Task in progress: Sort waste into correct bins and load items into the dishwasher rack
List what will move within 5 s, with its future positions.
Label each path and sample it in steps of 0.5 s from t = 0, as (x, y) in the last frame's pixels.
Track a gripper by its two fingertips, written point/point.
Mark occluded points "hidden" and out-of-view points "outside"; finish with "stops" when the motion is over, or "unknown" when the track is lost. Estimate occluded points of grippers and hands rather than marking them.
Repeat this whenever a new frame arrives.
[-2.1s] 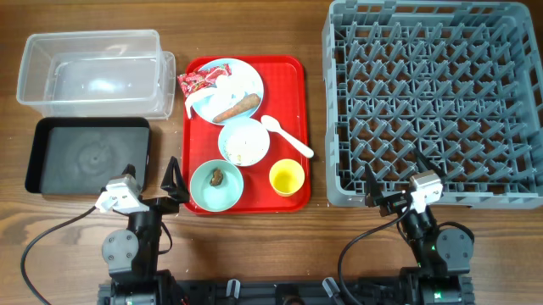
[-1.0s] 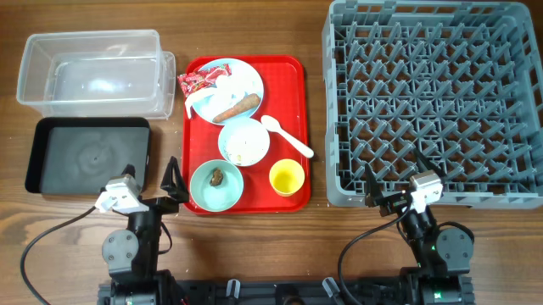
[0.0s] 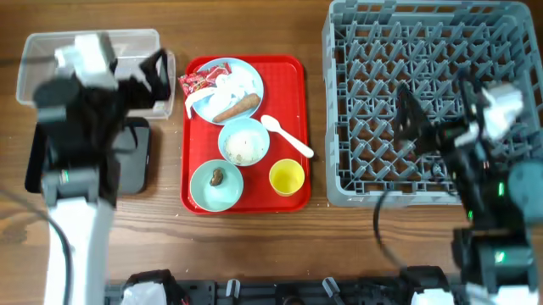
red wrapper: (203, 78) (203, 78) (209, 72) (220, 61) (216, 46) hidden (83, 86) stops
crumpled white napkin: (219, 92) (219, 92) (217, 93) (214, 93) (218, 70) (96, 41) (110, 82) stops
carrot: (238, 108) (238, 108) (238, 108) (238, 108) (238, 108) (238, 108) (238, 108) (235, 102) (233, 97) (224, 87) (173, 78)
robot's left gripper: (117, 57)/(165, 54) (196, 36)/(231, 46) (205, 66)/(236, 80) (214, 79)/(226, 85) (217, 59)/(217, 59) (90, 35)/(90, 35) (66, 46)/(100, 23) (199, 69)/(235, 81) (215, 97)/(241, 110) (228, 98)/(231, 99) (163, 60)/(167, 59)
robot's right gripper: (399, 83)/(456, 68) (357, 78)/(394, 81) (351, 89)/(385, 98) (351, 89)/(385, 98) (351, 90)/(385, 99) stops

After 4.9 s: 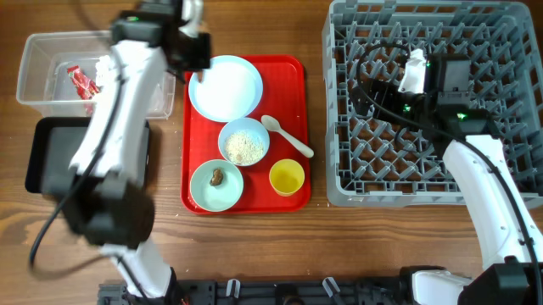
carrot: (199, 61) (70, 144) (81, 165) (88, 178) stops
light blue bowl: (243, 141) (243, 141) (243, 141) (243, 141) (243, 141) (227, 142) (146, 142) (94, 139) (85, 131) (222, 124) (245, 138)
white rice: (243, 147) (243, 147) (243, 147) (243, 147) (243, 147) (227, 149) (144, 158) (95, 162) (98, 158) stops
robot's left gripper: (200, 61)/(204, 61) (73, 144)/(74, 140) (88, 184)/(100, 149) (204, 102)/(240, 111) (264, 141)/(278, 149) (266, 141)/(266, 141) (140, 117)/(140, 117) (81, 119)/(81, 119) (70, 117)/(70, 117) (249, 120)/(249, 120) (245, 146)/(270, 151)

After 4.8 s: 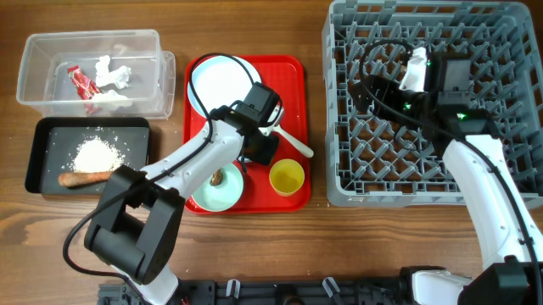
mint green bowl: (216, 186) (216, 186) (206, 161) (168, 144) (131, 127) (159, 143) (204, 167) (221, 177) stops
brown food scrap: (216, 177) (216, 177) hidden hidden (117, 152) (117, 152) (117, 152) (117, 152) (117, 152) (117, 152) hidden
yellow cup: (287, 177) (287, 177) (287, 177) (287, 177) (287, 177) (287, 177) (287, 177) (285, 175) (286, 166) (270, 103) (267, 75)
robot's left gripper: (256, 147)/(269, 153) (231, 171)/(251, 169) (233, 159)/(233, 159) (122, 113)/(122, 113) (109, 106)/(109, 106) (201, 149)/(201, 149) (239, 179)/(253, 181) (262, 158)/(281, 163) (273, 168)/(275, 169) (253, 81)/(253, 81) (248, 85)/(248, 85)
robot's right gripper: (352, 90)/(385, 101) (352, 88)/(385, 99) (352, 89)/(385, 100) (352, 89)/(385, 100) (352, 89)/(385, 100) (353, 89)/(387, 100) (354, 89)/(389, 100) (354, 89)/(389, 100) (355, 89)/(389, 100) (324, 62)/(345, 57) (288, 86)/(291, 59)

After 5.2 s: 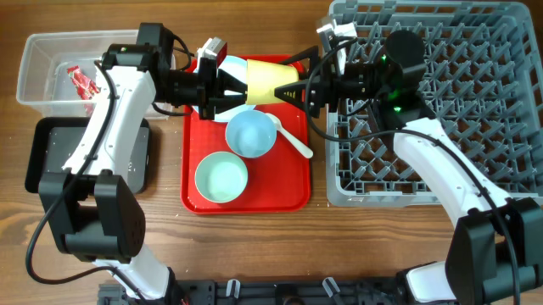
light blue bowl: (251, 134) (251, 134) (251, 134) (251, 134) (251, 134) (251, 134) (251, 134) (306, 70) (360, 21) (369, 32) (354, 49)
yellow cup: (272, 82) (271, 82) (287, 77) (336, 88) (393, 161) (384, 177) stops
robot's left gripper: (256, 93)/(256, 93) (256, 93)/(256, 93) (256, 93)/(257, 91) (223, 96)/(231, 93) (201, 89)/(214, 87) (199, 90)/(215, 87) (151, 96)/(186, 82) stops
robot's right gripper: (276, 93)/(277, 67) (266, 97)/(267, 77) (280, 82)/(282, 65) (336, 76)/(357, 82) (383, 157)/(413, 168) (372, 133)/(409, 147) (263, 119)/(283, 121) (274, 133)/(274, 133) outside (384, 16)/(384, 16) (318, 38)/(348, 15)

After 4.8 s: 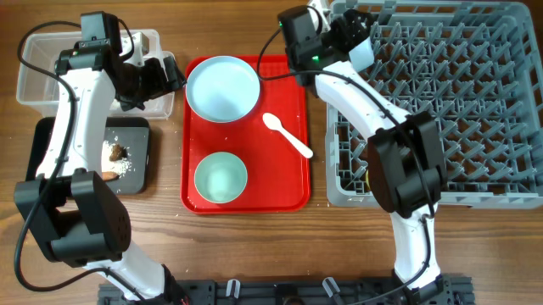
mint green bowl: (221, 177) (221, 177) (265, 150) (337, 105) (389, 75) (362, 100) (352, 116) stops
light blue plate: (222, 89) (222, 89) (222, 89) (222, 89) (222, 89) (222, 89) (222, 89) (222, 96) (273, 39) (396, 24) (413, 39)
robot's right gripper: (345, 36)/(369, 16) (232, 119)/(263, 108) (245, 162)/(247, 161) (410, 42)/(411, 42) (392, 72)/(393, 72) (339, 116)/(362, 89) (236, 52)/(262, 46) (257, 99)/(258, 99) (285, 69)/(285, 69) (467, 32)/(467, 32) (407, 48)/(441, 34)

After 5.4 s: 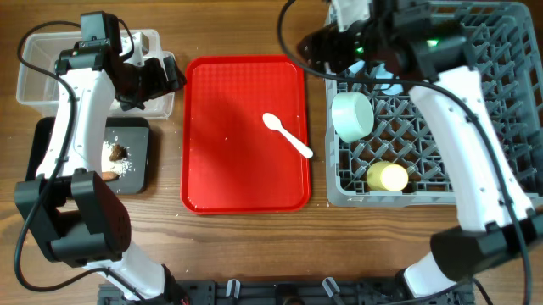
white plastic spoon: (286, 136) (286, 136) (286, 136) (323, 134) (370, 133) (407, 132) stops
robot's left gripper: (150, 95)/(185, 82) (150, 95)/(186, 82) (150, 95)/(186, 82) (150, 95)/(185, 82) (150, 95)/(185, 81) (150, 95)/(186, 81) (150, 95)/(185, 82) (150, 95)/(185, 82) (150, 95)/(185, 82) (120, 55)/(167, 48) (137, 155)/(182, 156)
robot's right gripper: (297, 51)/(332, 31) (276, 132)/(292, 121) (281, 137)/(292, 129) (278, 101)/(279, 101) (451, 106)/(452, 111) (446, 64)/(459, 80) (430, 91)/(495, 86) (386, 153)/(435, 145) (381, 158)/(427, 151) stops

